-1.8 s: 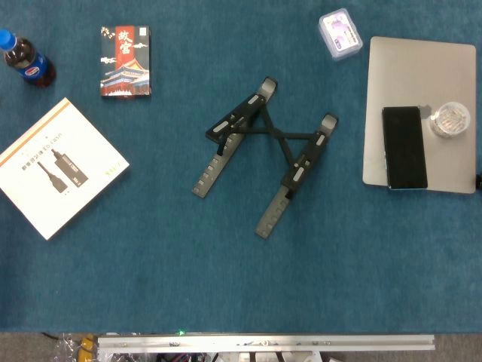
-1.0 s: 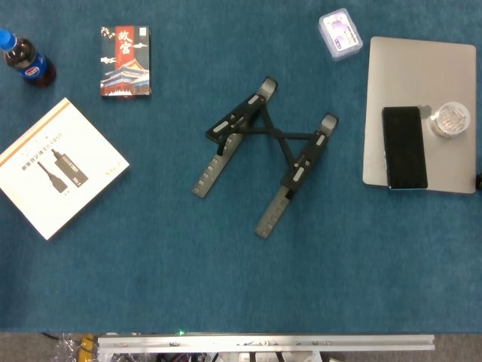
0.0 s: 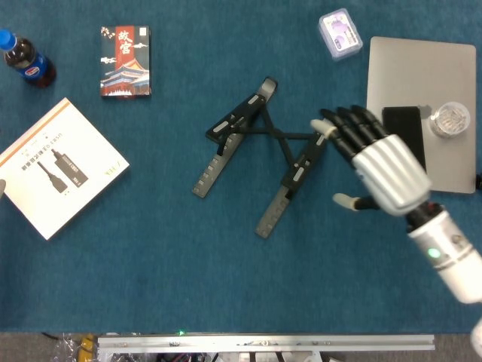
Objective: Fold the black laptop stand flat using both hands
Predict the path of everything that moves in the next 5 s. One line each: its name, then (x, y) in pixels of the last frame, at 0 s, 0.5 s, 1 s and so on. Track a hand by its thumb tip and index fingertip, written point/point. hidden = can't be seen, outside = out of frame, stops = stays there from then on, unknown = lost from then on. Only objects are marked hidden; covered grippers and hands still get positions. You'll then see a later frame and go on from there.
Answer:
black folding laptop stand: (266, 152) (267, 150) (270, 147) (285, 137) (298, 123) (296, 121) (292, 120) stops
right robot hand: (334, 198)/(312, 123) (311, 168)/(284, 102) (300, 138)/(271, 79) (331, 112)/(317, 52) (354, 96)/(346, 34) (351, 91)/(345, 27) (339, 93)/(330, 29) (332, 92)/(322, 24) (332, 98)/(321, 28) (319, 117)/(304, 48) (279, 149)/(254, 87)

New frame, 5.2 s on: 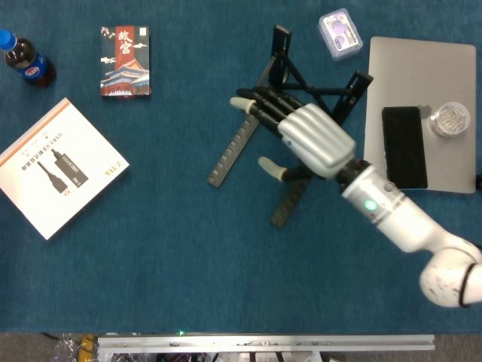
right robot hand: (261, 160)/(231, 101) (231, 146)/(205, 90) (236, 132)/(215, 76) (252, 126)/(235, 70) (251, 142)/(229, 87) (310, 164)/(285, 109) (333, 161)/(311, 108) (325, 171)/(300, 117) (336, 156)/(313, 93) (368, 141)/(365, 54) (359, 146)/(361, 50)

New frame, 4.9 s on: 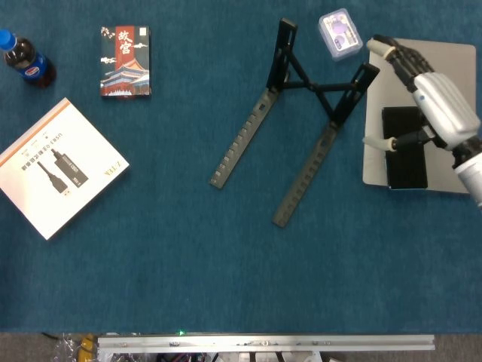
black folding laptop stand: (294, 118) (288, 125) (280, 142) (279, 146) (279, 146) (279, 146) (279, 146) (272, 142) (266, 140) stops
left robot hand: outside outside outside (38, 189)/(46, 140) (73, 198)/(88, 150) (67, 204)/(81, 155) (50, 207)/(60, 157) (55, 209)/(66, 160) (101, 196)/(106, 165) (145, 174)/(142, 162) (171, 160)/(159, 157)
right robot hand: (364, 140)/(368, 44) (342, 170)/(333, 75) (333, 208)/(308, 113) (341, 203)/(307, 121) (348, 188)/(304, 123) (346, 177)/(299, 119) (333, 173)/(282, 121) (314, 167)/(261, 119) (309, 164)/(254, 115) (323, 161)/(272, 108) (335, 157)/(288, 100)

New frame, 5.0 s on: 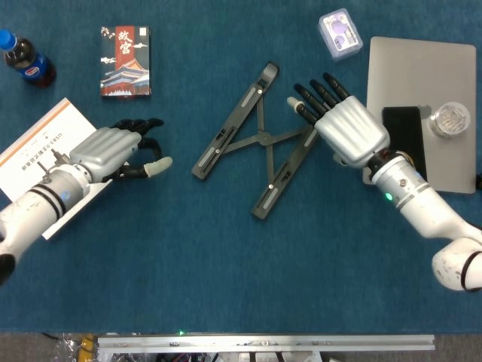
black folding laptop stand: (264, 140) (264, 140) (264, 140) (264, 140) (264, 140) (262, 139) (253, 143) (245, 145) (240, 146) stops
left robot hand: (171, 160)/(159, 157) (176, 141)/(159, 144) (190, 141)/(173, 146) (200, 148)/(183, 152) (206, 152)/(189, 156) (207, 155)/(190, 160) (210, 162)/(192, 165) (210, 165)/(193, 169) (208, 165)/(191, 168) (194, 147)/(180, 151) (197, 170)/(186, 137)
right robot hand: (335, 157)/(288, 100) (323, 162)/(274, 110) (311, 168)/(260, 127) (302, 168)/(251, 128) (296, 168)/(247, 127) (293, 166)/(243, 123) (286, 165)/(233, 122) (278, 165)/(226, 121) (273, 165)/(221, 122) (275, 165)/(223, 121) (280, 160)/(227, 114)

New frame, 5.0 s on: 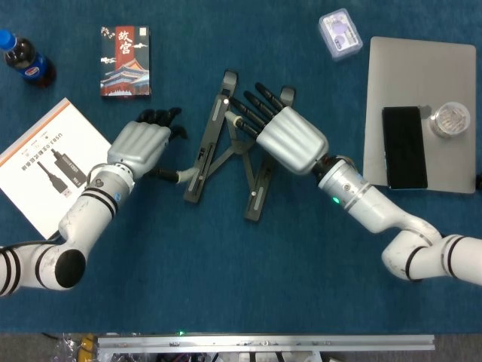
black folding laptop stand: (240, 146) (240, 146) (240, 146) (240, 146) (237, 144) (233, 145) (230, 148) stops
left robot hand: (197, 170)/(186, 137) (167, 170)/(201, 123) (181, 176)/(216, 130) (186, 177)/(219, 124) (188, 181)/(219, 126) (188, 187)/(215, 133) (191, 194)/(215, 140) (188, 193)/(211, 137) (169, 171)/(192, 110) (121, 148)/(130, 78) (86, 149)/(76, 73)
right robot hand: (280, 160)/(227, 114) (290, 165)/(236, 120) (281, 175)/(228, 134) (270, 178)/(217, 139) (269, 175)/(215, 134) (268, 174)/(212, 132) (265, 173)/(208, 131) (265, 173)/(208, 131) (271, 172)/(212, 129) (283, 178)/(220, 138) (286, 185)/(217, 154)

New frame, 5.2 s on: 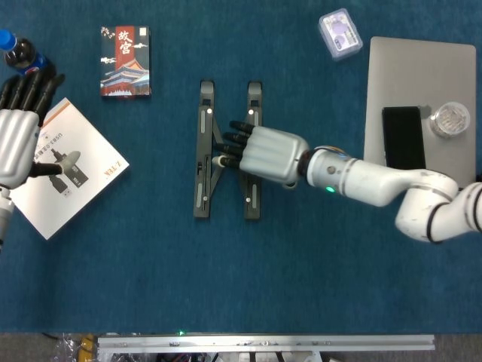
black folding laptop stand: (228, 149) (228, 149) (219, 147) (212, 146) (212, 146) (213, 147) (218, 151) (224, 155) stops
left robot hand: (78, 153)/(63, 77) (66, 152)/(34, 80) (62, 146)/(35, 72) (59, 142)/(29, 68) (61, 143)/(27, 69) (64, 145)/(33, 71) (66, 146)/(35, 73) (61, 147)/(32, 73) (45, 147)/(25, 66) (17, 147)/(1, 73) (8, 168)/(0, 106)
right robot hand: (285, 186)/(214, 160) (264, 183)/(193, 167) (249, 182)/(178, 167) (238, 183)/(169, 164) (235, 183)/(166, 160) (234, 183)/(165, 160) (232, 186)/(164, 162) (236, 182)/(169, 155) (246, 171)/(182, 137) (329, 135)/(293, 83) (450, 134)/(444, 71)

